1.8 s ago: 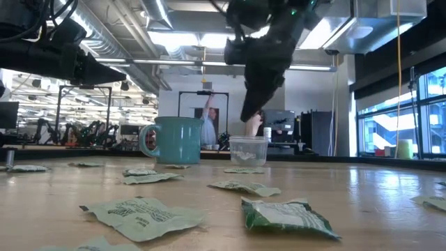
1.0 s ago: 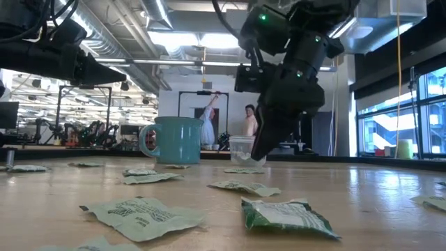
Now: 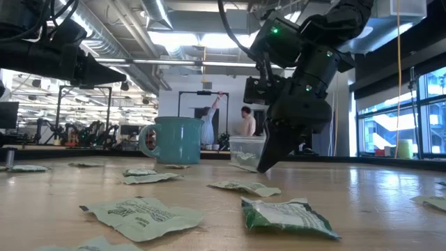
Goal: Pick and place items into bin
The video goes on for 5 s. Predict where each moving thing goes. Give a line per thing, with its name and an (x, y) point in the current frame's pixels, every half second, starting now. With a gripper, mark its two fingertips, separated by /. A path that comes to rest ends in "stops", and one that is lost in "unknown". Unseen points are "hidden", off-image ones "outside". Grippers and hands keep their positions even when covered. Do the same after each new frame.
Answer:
light green tea packet: (245, 168) (236, 118) (242, 115) (248, 133) (247, 134) (246, 139) (247, 153) stops
robot's right gripper: (263, 174)/(263, 174) (254, 129)/(254, 129) (250, 110)/(250, 110) (259, 133)/(259, 133) (257, 132)/(257, 132) (254, 136)/(254, 136) (268, 134)/(269, 134) (345, 100)/(344, 102) (434, 142)/(430, 142) outside outside

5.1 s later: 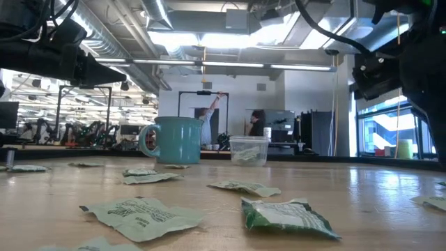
green tea packet: (443, 184) (443, 184) (432, 169) (318, 118) (243, 97) (245, 135) (247, 148) stops
robot's left gripper: (126, 79)/(126, 79) (126, 79)/(126, 79) (126, 79)/(126, 79) (126, 79)/(126, 79) (126, 79)/(126, 79) (126, 79)/(126, 79) (126, 79)/(126, 79) (126, 79)/(126, 79) (124, 78)/(124, 78) (128, 55)/(122, 50) (160, 78)/(154, 79)
robot's right gripper: outside outside (419, 170)/(419, 170) (280, 95)/(280, 95) (235, 94)/(236, 94) (238, 132)/(238, 132) (240, 137)/(241, 137) (242, 122)/(244, 121) (281, 70)/(281, 73) (303, 64)/(302, 68) (302, 66)/(302, 70)

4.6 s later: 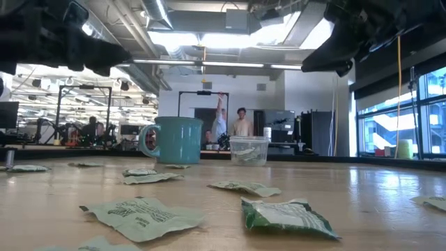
light green tea packet: (177, 167) (177, 167) (177, 167) (176, 166) (173, 166) (181, 152) (214, 121) (246, 113) (255, 135) (250, 138) (248, 142)
robot's left gripper: (132, 58)/(126, 53) (165, 92)/(158, 93) (185, 140)/(181, 145) (180, 164)/(176, 168) (173, 174)/(172, 175) (176, 166)/(176, 166) (226, 100)/(226, 100) (254, 120)/(254, 120) (260, 128)/(260, 128) (254, 129)/(254, 129) (251, 133)/(251, 133)
robot's right gripper: (303, 65)/(302, 69) (303, 67)/(302, 71) (304, 69)/(303, 73) (304, 70)/(303, 74) (305, 71)/(304, 75) (303, 88)/(302, 90) (302, 86)/(301, 89) (301, 85)/(300, 87) (302, 86)/(301, 89) stops

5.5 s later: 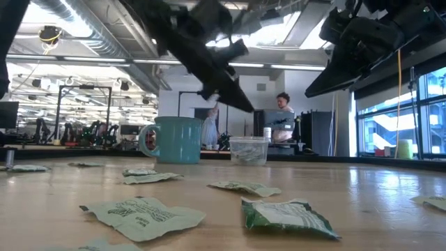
green and white tea packet: (140, 172) (140, 172) (140, 172) (139, 172) (142, 172) (202, 126) (255, 93) (254, 135) (249, 148) stops
robot's left gripper: (250, 109)/(250, 110) (171, 125)/(162, 125) (150, 154)/(140, 155) (142, 169)/(134, 171) (137, 175)/(136, 175) (200, 126)/(200, 126) (251, 94)/(251, 94) (247, 136)/(247, 136) (242, 137)/(243, 138) (243, 97)/(243, 98) (197, 108)/(189, 106)

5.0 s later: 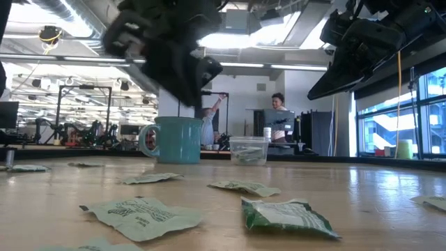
light green tea packet: (152, 178) (152, 178) (155, 176) (174, 142) (237, 101) (253, 121) (251, 141) (249, 146) stops
robot's left gripper: (197, 108)/(189, 106) (180, 166)/(168, 166) (175, 183)/(166, 183) (183, 146)/(182, 146) (256, 84)/(256, 84) (254, 117)/(254, 117) (248, 137)/(248, 137) (248, 115)/(250, 116) (225, 91)/(219, 90) (236, 136)/(219, 137) (243, 177)/(230, 180)

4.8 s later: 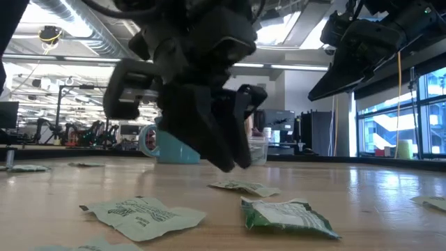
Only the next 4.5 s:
light green tea packet: (245, 188) (245, 188) (247, 185) (250, 155) (254, 124) (251, 126) (247, 139) (247, 142) stops
robot's left gripper: (245, 163)/(231, 166) (240, 179)/(232, 181) (232, 182)/(232, 182) (245, 134)/(245, 134) (263, 102)/(263, 102) (248, 126)/(248, 126) (244, 137)/(244, 137) (243, 128)/(244, 128) (190, 96)/(186, 95) (100, 152)/(94, 154)

